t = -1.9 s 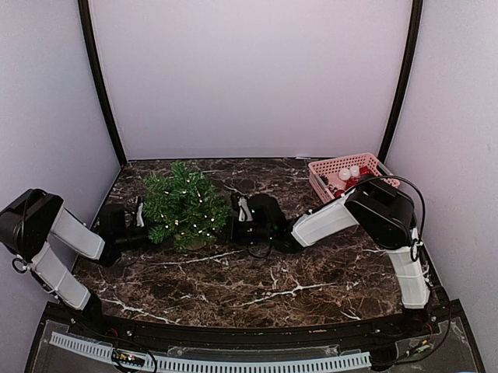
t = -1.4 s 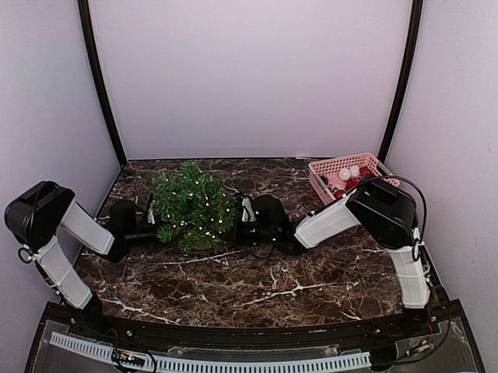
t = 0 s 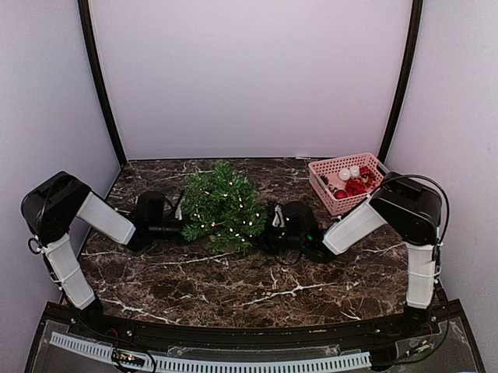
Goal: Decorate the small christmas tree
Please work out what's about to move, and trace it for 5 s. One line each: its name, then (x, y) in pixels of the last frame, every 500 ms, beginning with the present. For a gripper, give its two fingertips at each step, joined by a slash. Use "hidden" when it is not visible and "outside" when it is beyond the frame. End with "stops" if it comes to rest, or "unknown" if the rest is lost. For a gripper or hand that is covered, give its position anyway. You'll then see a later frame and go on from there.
robot's left gripper: (211, 233)/(215, 230) (204, 234)/(213, 230) (178, 232)/(189, 227) (127, 202)/(144, 193) (110, 179)/(130, 174) (99, 180)/(121, 177) (99, 182)/(121, 179) (99, 182)/(121, 180) (98, 182)/(121, 180) (98, 181)/(120, 179) (127, 170)/(146, 174)
robot's right gripper: (241, 231)/(247, 237) (245, 230)/(253, 237) (260, 231)/(269, 239) (307, 206)/(325, 219) (345, 169)/(367, 178) (348, 168)/(365, 172) (361, 178)/(372, 179) (362, 181)/(375, 181) (368, 178)/(376, 178) (372, 166)/(381, 167) (358, 148)/(366, 152)

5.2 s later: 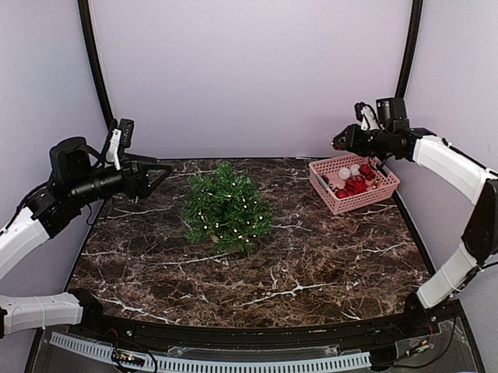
red and gold drum ornament: (337, 143) (283, 161) (263, 176) (257, 184) (256, 185) (255, 188) (253, 190) (251, 185) (249, 186) (250, 186) (258, 191)
robot's left gripper: (156, 161)/(170, 169) (212, 162)/(220, 175) (234, 161)/(239, 171) (242, 174)/(245, 178) (246, 174)/(249, 180) (250, 180)/(250, 180) (249, 172)/(249, 172) (246, 166)/(246, 166) (246, 169)/(246, 169) (246, 168)/(246, 168) (240, 171)/(240, 171)
robot's right gripper: (334, 141)/(342, 144) (275, 156)/(279, 157) (256, 179)/(259, 179) (254, 180)/(256, 179) (252, 183)/(255, 182) (253, 184)/(255, 182) (257, 207)/(260, 201) (265, 192)/(257, 180) (244, 192)/(238, 178) (240, 191)/(236, 183) (247, 185)/(247, 180)

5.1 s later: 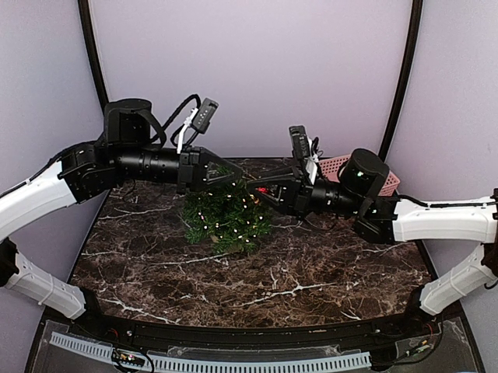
red and gold drum ornament: (260, 191) (237, 184) (238, 181) (239, 180) (240, 178) (241, 176) (243, 173) (237, 178) (238, 179) stops
robot's left gripper: (240, 172)/(240, 172) (237, 162)/(237, 162) (235, 158)/(235, 158) (235, 157)/(235, 157) (236, 159)/(236, 159) (236, 157)/(236, 157) (236, 157)/(236, 157) (234, 156)/(234, 156) (233, 157)/(233, 157) (237, 163)/(238, 163) (236, 163)/(237, 163)
robot's right gripper: (247, 186)/(248, 180) (241, 206)/(243, 192) (243, 201)/(241, 186) (240, 188)/(243, 176) (240, 181)/(244, 173) (231, 185)/(237, 176) (232, 182)/(239, 174) (240, 183)/(255, 167) (247, 206)/(265, 176) (237, 210)/(263, 171) (231, 198)/(254, 171)

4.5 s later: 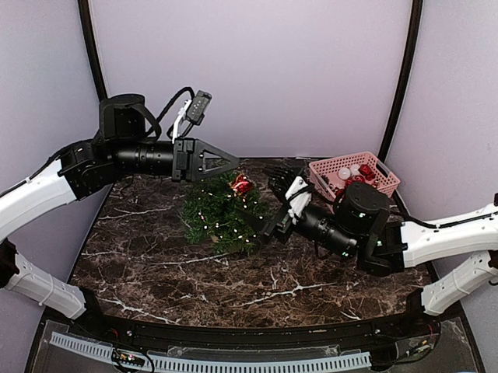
red and gold drum ornament: (241, 185) (240, 181) (239, 180) (238, 182) (239, 179) (244, 175) (254, 178) (244, 196) (222, 224) stops
robot's left gripper: (238, 163)/(238, 163) (236, 162)/(236, 162) (236, 163)/(236, 163) (236, 163)/(237, 163) (236, 163)/(236, 163) (232, 157)/(234, 157) (193, 140)/(198, 141) (209, 175)/(211, 184) (228, 200)/(226, 207) (228, 209)/(228, 210) (222, 208)/(222, 208)
robot's right gripper: (235, 210)/(262, 171) (231, 196)/(254, 169) (229, 191)/(247, 171) (225, 192)/(244, 171) (228, 189)/(243, 171) (230, 184)/(244, 170) (240, 184)/(251, 171) (231, 207)/(236, 196) (213, 234)/(215, 225) (214, 241)/(216, 231) (214, 239)/(217, 230)

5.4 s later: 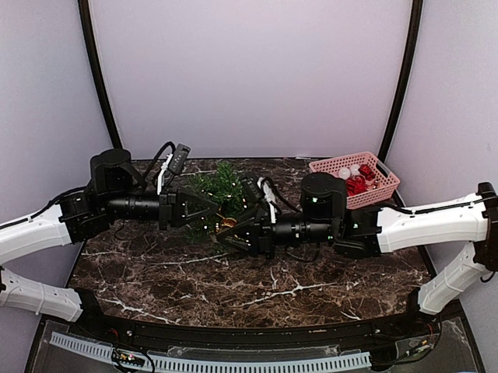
red and gold drum ornament: (226, 227) (230, 229) (226, 235) (226, 247) (228, 248) (231, 247) (231, 247) (230, 247) (230, 248) (225, 251) (219, 254)
robot's left gripper: (216, 208)/(216, 208) (209, 210)/(210, 210) (208, 214)/(213, 217) (214, 220)/(217, 228) (223, 231)/(227, 243) (225, 236)/(227, 246) (226, 237)/(227, 241) (227, 236)/(227, 237) (225, 237)/(225, 237) (212, 241)/(212, 241) (201, 228)/(205, 229)
robot's right gripper: (218, 237)/(223, 230) (219, 237)/(224, 231) (217, 245)/(222, 239) (213, 263)/(220, 252) (216, 264)/(223, 251) (217, 261)/(224, 248) (218, 261)/(225, 248) (219, 259)/(227, 246) (220, 259)/(228, 247) (216, 254)/(225, 246) (216, 259)/(222, 249)

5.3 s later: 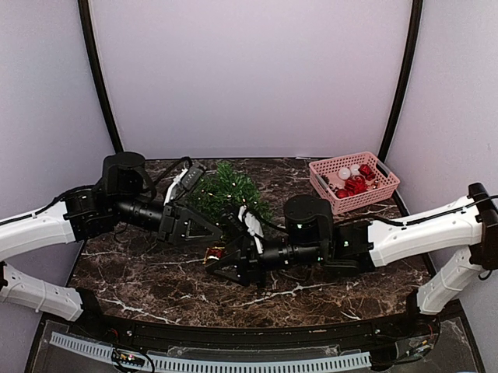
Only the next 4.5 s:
red and gold drum ornament: (215, 256) (215, 259) (215, 261) (215, 259) (218, 258) (223, 251) (227, 245) (227, 241) (230, 229) (238, 225)
robot's left gripper: (220, 231)/(220, 236) (220, 244)/(220, 247) (221, 246)/(220, 248) (217, 247)/(217, 247) (212, 242)/(212, 242) (208, 234)/(208, 234) (209, 228)/(209, 228) (208, 224)/(212, 223) (203, 194)/(207, 199) (227, 206)/(233, 218)
robot's right gripper: (207, 271)/(211, 259) (209, 276)/(213, 264) (209, 277)/(212, 265) (209, 275)/(213, 263) (210, 271)/(215, 260) (211, 263)/(217, 255) (216, 253)/(223, 248) (218, 254)/(223, 249) (222, 235)/(230, 226) (226, 240)/(233, 230)

